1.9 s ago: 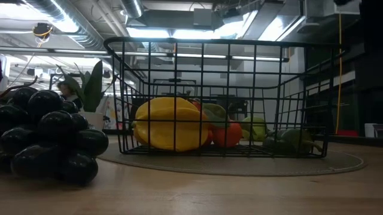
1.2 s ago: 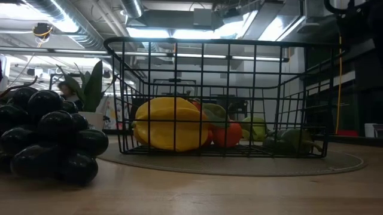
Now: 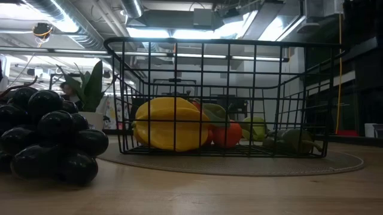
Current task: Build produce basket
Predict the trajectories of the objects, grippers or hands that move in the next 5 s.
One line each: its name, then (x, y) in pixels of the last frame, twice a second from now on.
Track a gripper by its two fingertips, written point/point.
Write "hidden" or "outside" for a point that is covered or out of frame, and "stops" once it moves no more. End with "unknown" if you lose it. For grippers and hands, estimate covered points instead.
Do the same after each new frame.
red pomegranate: hidden hidden hidden hidden hidden hidden hidden (275, 36) (262, 109) (258, 114) (255, 120)
robot's left gripper: outside outside outside outside outside outside outside outside outside (178, 4)/(178, 3) (171, 15)/(171, 14)
robot's right gripper: (377, 80)/(378, 83) outside outside outside outside outside (315, 32)/(315, 32) outside (236, 3)/(239, 8) (249, 37)/(256, 35) (248, 86)/(254, 86)

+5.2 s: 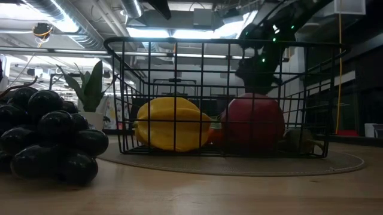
robot's left gripper: (171, 16)/(170, 15) (171, 16)/(170, 15) (171, 16)/(170, 15) (171, 16)/(170, 15) (171, 16)/(170, 15) (171, 16)/(170, 15) (171, 16)/(170, 15) (171, 16)/(170, 15) (171, 16)/(170, 15) (170, 16)/(170, 15) (166, 28)/(165, 28)
robot's right gripper: (244, 104)/(249, 104) (253, 116)/(259, 116) (251, 130)/(260, 131) (253, 133)/(261, 133) (256, 132)/(264, 131) (259, 136)/(266, 135) (254, 137)/(262, 138) (250, 135)/(259, 137) (254, 144)/(263, 144) (257, 141)/(261, 141) (261, 137)/(261, 137)

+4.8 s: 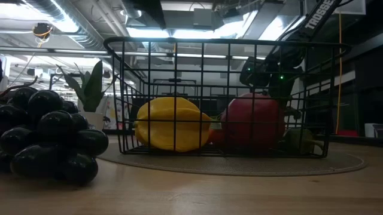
green pear: hidden (232, 96) (225, 40) (208, 86) (199, 104) stops
bunch of dark grapes: (48, 136) (48, 136) (48, 136) (48, 136) (48, 136) (48, 136) (48, 136) (48, 136) (48, 136) (42, 134) (29, 127)
robot's left gripper: (166, 26)/(166, 25) (168, 26)/(168, 25) (168, 26)/(168, 25) (171, 23)/(171, 22) (171, 23)/(171, 22) (147, 36)/(147, 36) (95, 17)/(92, 10) outside outside (47, 79)/(25, 70) (25, 156)/outside
robot's right gripper: (260, 141)/(260, 141) (251, 107)/(251, 107) (243, 50)/(243, 50) (239, 38)/(239, 43) (234, 41)/(235, 46) (234, 45)/(234, 48) (234, 45)/(234, 48) (245, 49)/(243, 54) (245, 34)/(244, 39) (251, 16)/(251, 22) (251, 17)/(251, 22)

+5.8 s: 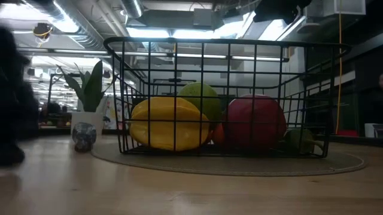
green pear: (199, 104) (199, 104) (199, 104) (203, 110) stops
bunch of dark grapes: (7, 116) hidden (187, 21) (174, 96) (171, 115) stops
robot's left gripper: outside outside outside (174, 2)/outside (105, 3)/outside (74, 28)/(73, 27) (80, 89)/(79, 89) (49, 73)/(46, 70) (78, 80)/(82, 77) (89, 89)/(94, 86) (91, 104)/(97, 103)
robot's right gripper: (251, 17)/(251, 22) (252, 16)/(251, 22) (252, 16)/(251, 22) (258, 25)/(257, 31) (260, 30)/(259, 35) stops

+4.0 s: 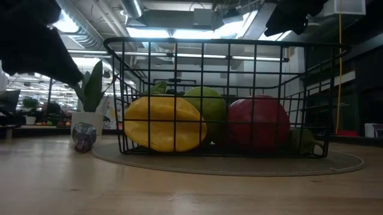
purple sweet potato: (84, 137) (84, 137) (84, 137) (72, 135) (43, 136) (17, 140) (17, 139) (17, 139) (17, 139) (19, 139) (22, 126)
robot's left gripper: (78, 80)/(82, 77) (89, 89)/(94, 86) (91, 104)/(97, 103) (92, 125)/(97, 125) (59, 140)/(61, 139) (61, 126)/(63, 122) (1, 49)/outside outside (32, 90)/(11, 82) (27, 136)/(3, 142) (14, 150)/outside

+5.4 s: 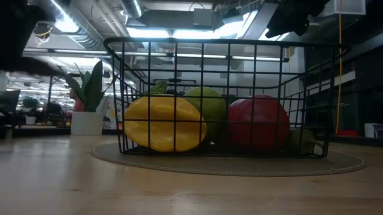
purple sweet potato: (18, 64) (124, 4) (199, 29) (195, 60) (191, 85) stops
robot's left gripper: (9, 76)/outside (147, 1)/outside (203, 37)/(206, 32) (194, 36)/(196, 28) (140, 45)/(135, 45) (106, 31)/(104, 33) (100, 29)/(100, 20) (109, 27)/(101, 11) (110, 33)/(99, 19) (103, 59)/(93, 48) (99, 73)/(90, 64)
robot's right gripper: (263, 33)/(262, 39) (260, 35)/(261, 40) (268, 48)/(270, 51) (269, 49)/(272, 52) (267, 47)/(269, 50) (263, 43)/(266, 46) (264, 43)/(266, 46) (264, 43)/(266, 46) (264, 43)/(266, 46) (267, 45)/(268, 49) (267, 45)/(268, 49)

